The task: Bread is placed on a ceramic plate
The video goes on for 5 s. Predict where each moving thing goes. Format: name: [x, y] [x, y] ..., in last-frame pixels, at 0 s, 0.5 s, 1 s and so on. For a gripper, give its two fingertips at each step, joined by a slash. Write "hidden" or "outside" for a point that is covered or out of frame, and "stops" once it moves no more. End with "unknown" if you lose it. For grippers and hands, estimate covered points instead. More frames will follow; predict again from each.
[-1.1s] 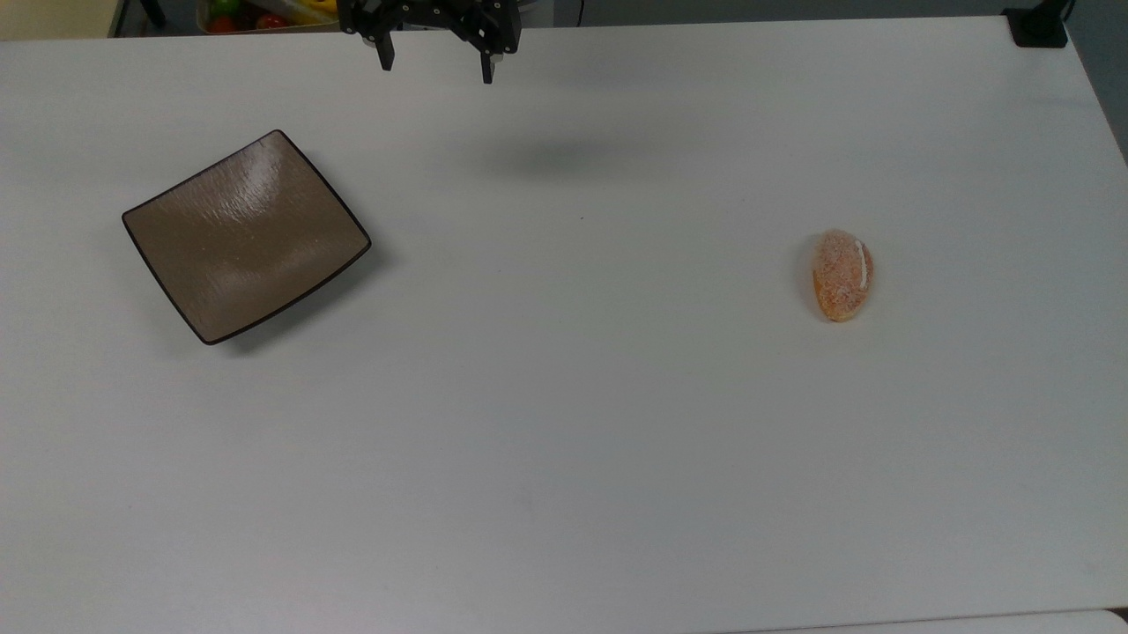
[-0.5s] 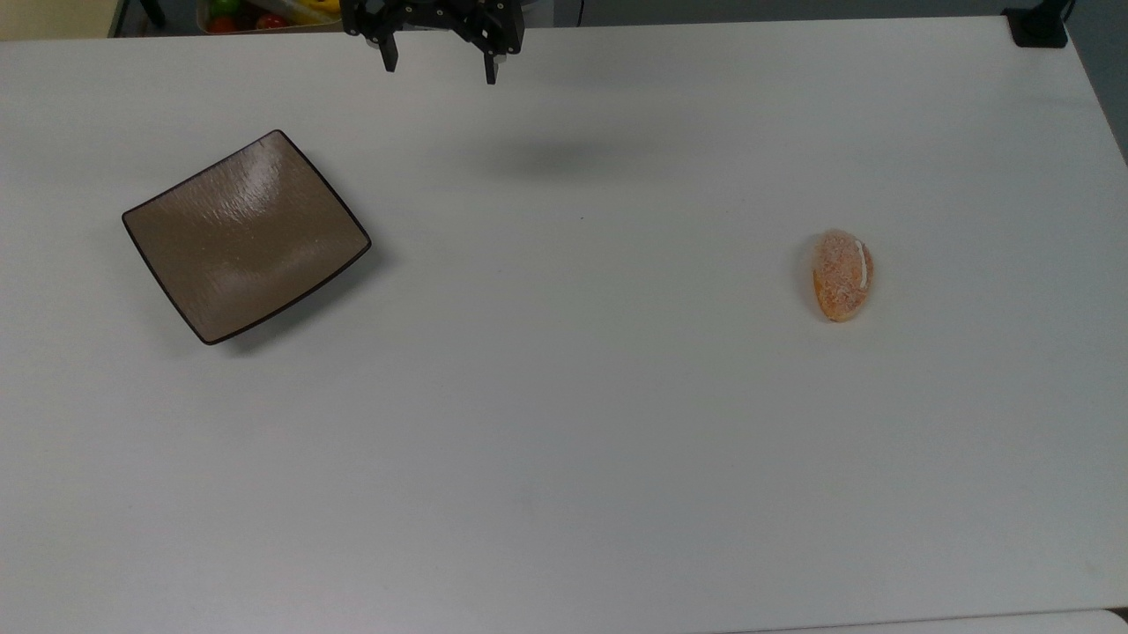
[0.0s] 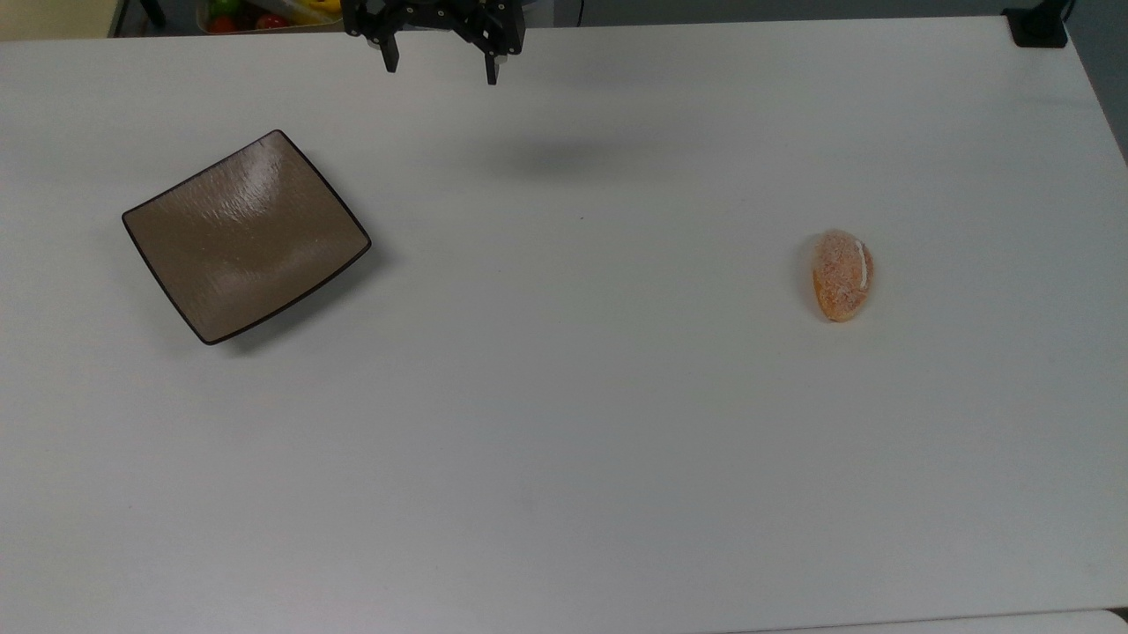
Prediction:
oval bread roll: [843, 275] [843, 275] [843, 275] [843, 275] [843, 275] [843, 275] [843, 275] [845, 275] [847, 276] [834, 270] [735, 247]
gripper: [397, 65]/[488, 77] [402, 69]/[492, 81] [486, 82]/[577, 98] [657, 106]/[750, 119] [748, 193]/[833, 200] [793, 219]/[873, 223] [812, 257]/[889, 263] [816, 260]/[886, 265] [838, 268]/[860, 270] [826, 262]/[847, 264] [734, 238]/[755, 240]

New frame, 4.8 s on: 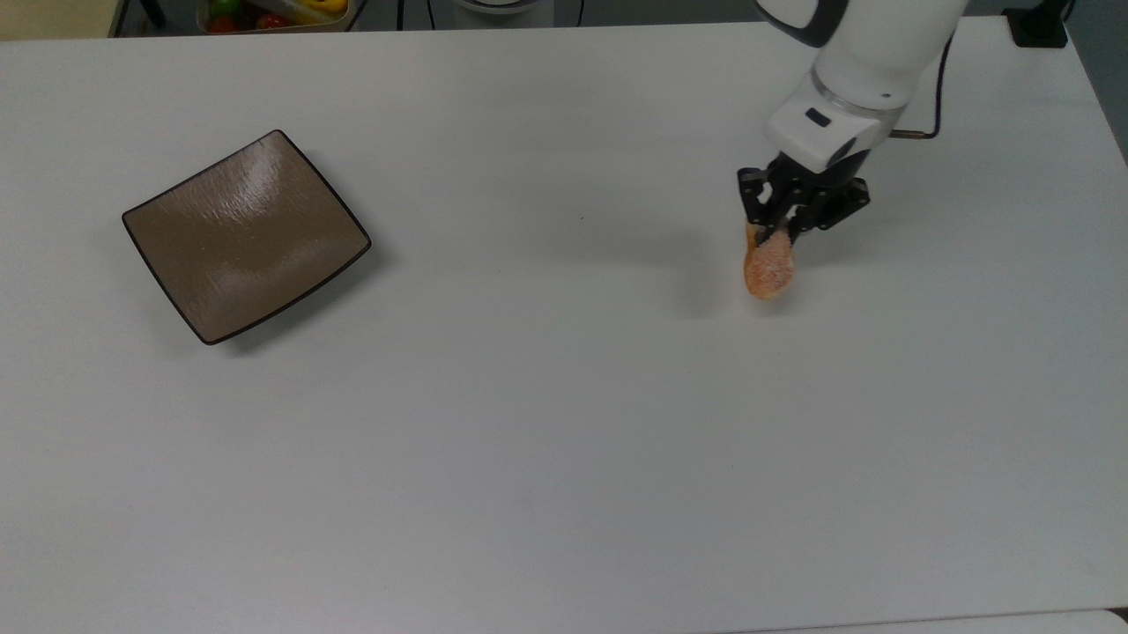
oval bread roll: [770, 252] [666, 236] [523, 243] [364, 227] [274, 209] [270, 235] stops
gripper: [763, 243]/[784, 245] [664, 224]/[686, 225] [517, 227]/[540, 229] [361, 213]/[386, 216] [261, 187]/[285, 190] [238, 208]/[291, 216] [229, 208]/[309, 219] [225, 178]/[310, 196] [366, 133]/[456, 143] [433, 112]/[524, 120] [444, 93]/[536, 99]

